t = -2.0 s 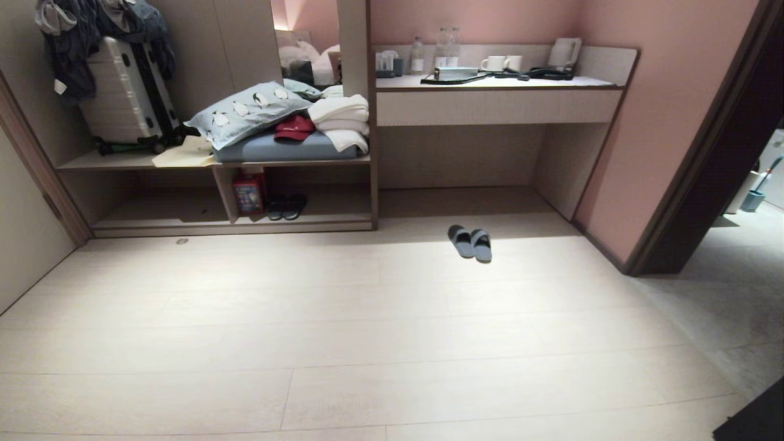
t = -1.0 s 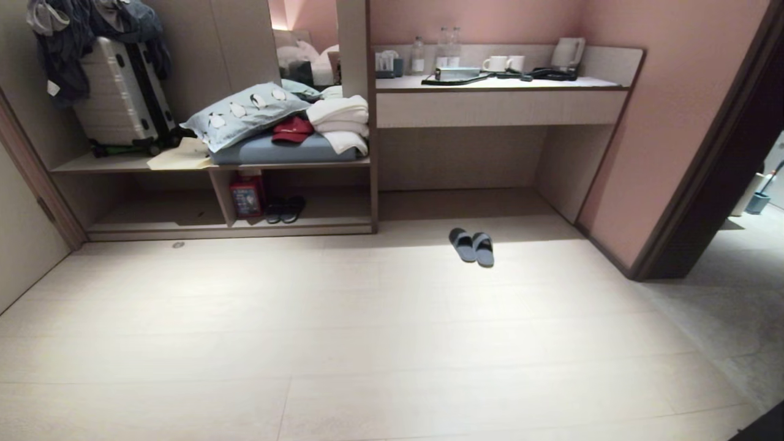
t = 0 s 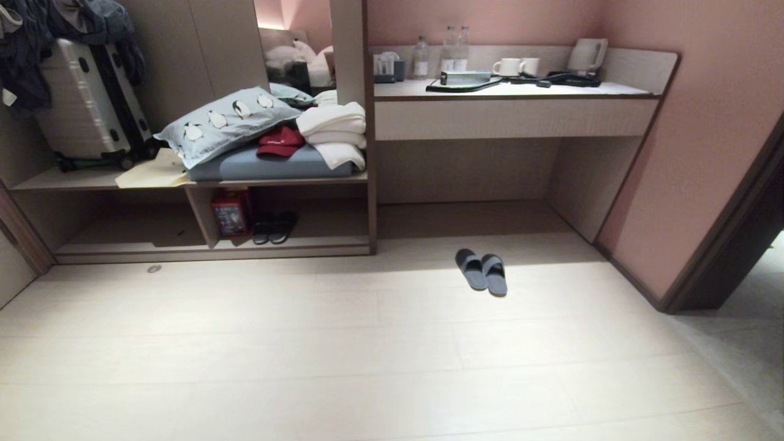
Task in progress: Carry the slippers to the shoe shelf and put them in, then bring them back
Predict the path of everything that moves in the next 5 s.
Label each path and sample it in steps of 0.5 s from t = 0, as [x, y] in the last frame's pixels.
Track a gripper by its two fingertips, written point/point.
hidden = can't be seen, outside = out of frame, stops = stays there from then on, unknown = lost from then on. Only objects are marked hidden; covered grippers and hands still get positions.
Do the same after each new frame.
gray slipper: [472, 269] [476, 284] [481, 300] [488, 319] [496, 339] [499, 354] [501, 369] [502, 382] [474, 383] [468, 381] [469, 368]
gray slipper: [495, 274] [502, 290] [510, 306] [519, 326] [528, 348] [532, 364] [536, 379] [537, 393] [509, 394] [501, 393] [503, 380]

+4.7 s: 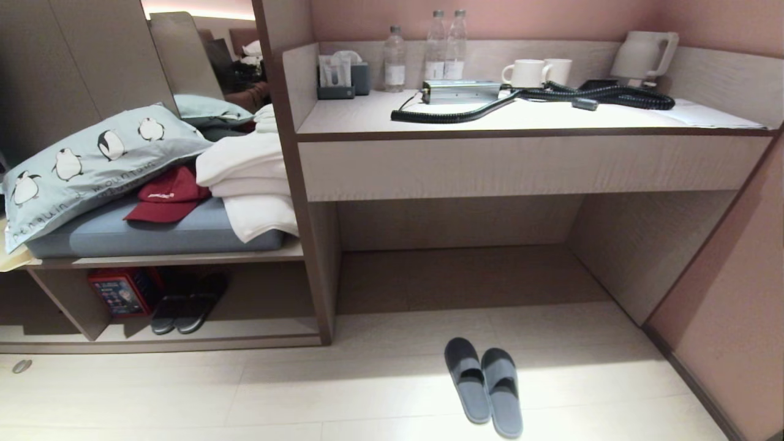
gray slipper: [468, 380] [469, 361] [470, 343] [472, 325] [475, 307] [479, 289] [484, 272] [491, 254] [500, 236] [513, 218] [529, 199]
gray slipper: [501, 392] [504, 374] [506, 356] [509, 338] [513, 321] [519, 304] [526, 287] [536, 271] [548, 254] [564, 237] [585, 220]

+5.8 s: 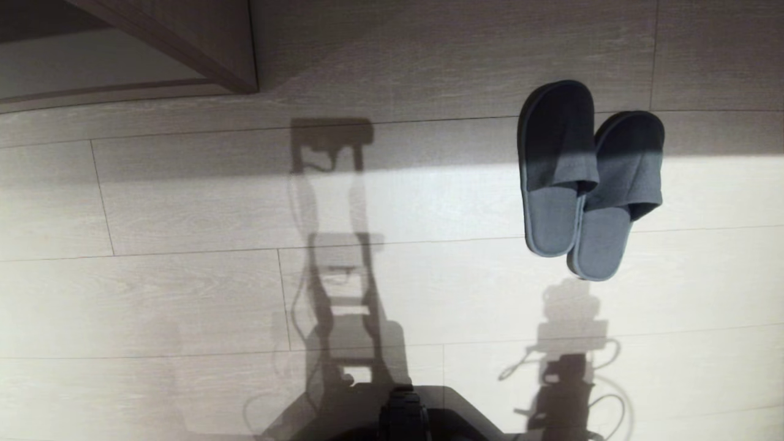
gray slipper: [617, 194] [619, 193] [620, 193] [621, 192] [621, 192] [621, 192] [621, 192] [623, 188] [626, 178] [628, 171] [637, 163]
robot's right gripper: outside outside outside [706, 218]/[720, 217] [611, 235]/[657, 228] [587, 216]/[646, 208] [571, 196]/[634, 188] [563, 193]/[627, 183] [563, 170]/[628, 161] [565, 152]/[630, 145] [594, 142]/[604, 141]

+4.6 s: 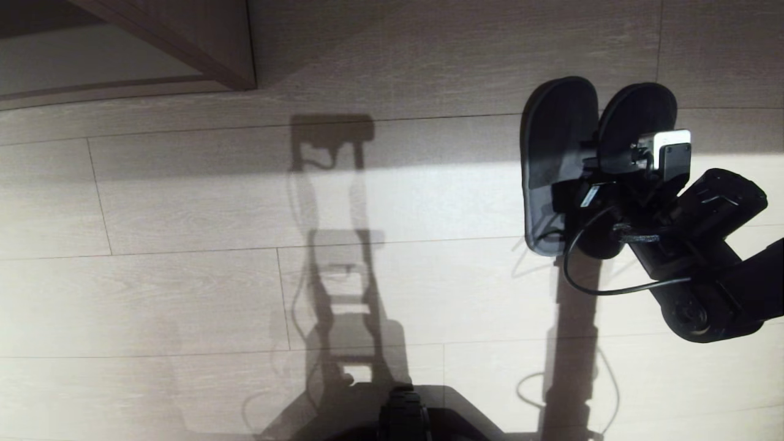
gray slipper: [560, 165] [569, 162] [584, 175] [654, 209] [705, 272] [743, 350] [774, 417] [762, 410] stops
gray slipper: [628, 169] [639, 162] [655, 167] [731, 197] hidden hidden hidden hidden hidden hidden hidden
robot's right gripper: [570, 151]/[623, 145] [599, 141]/[601, 141] [615, 144]/[618, 144] [694, 154]/[697, 154] outside outside outside outside stops

